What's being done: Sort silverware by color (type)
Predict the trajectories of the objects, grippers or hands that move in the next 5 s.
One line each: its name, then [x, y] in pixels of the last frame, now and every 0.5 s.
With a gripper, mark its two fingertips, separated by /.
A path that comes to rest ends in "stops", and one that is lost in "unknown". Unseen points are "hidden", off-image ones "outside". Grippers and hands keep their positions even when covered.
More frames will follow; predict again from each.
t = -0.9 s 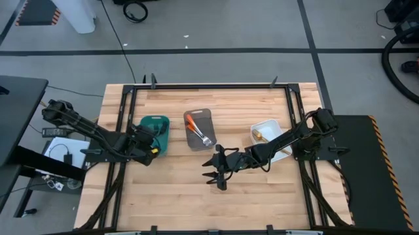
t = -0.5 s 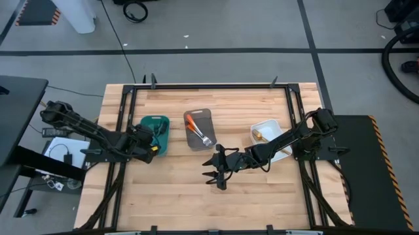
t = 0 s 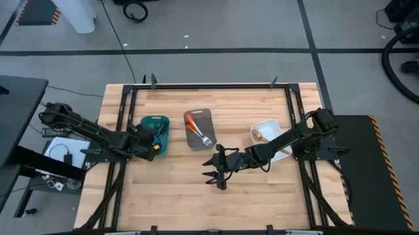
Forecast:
robot's left gripper: [155, 135]/[155, 135] [155, 135]/[159, 138] [161, 135]/[164, 139] [166, 138]/[167, 143] [169, 151]/[168, 156] [164, 146]/[163, 151] [161, 147]/[160, 152] [160, 146]/[159, 151] [159, 153]/[158, 154] [157, 158]/[157, 160] [158, 155]/[158, 156]
robot's right gripper: [202, 174]/[203, 165] [203, 172]/[203, 164] [210, 161]/[211, 153] [225, 149]/[226, 143] [240, 140]/[241, 135] [248, 129]/[249, 128] [252, 123]/[252, 123] [263, 115]/[263, 115] [268, 119]/[268, 119] stops

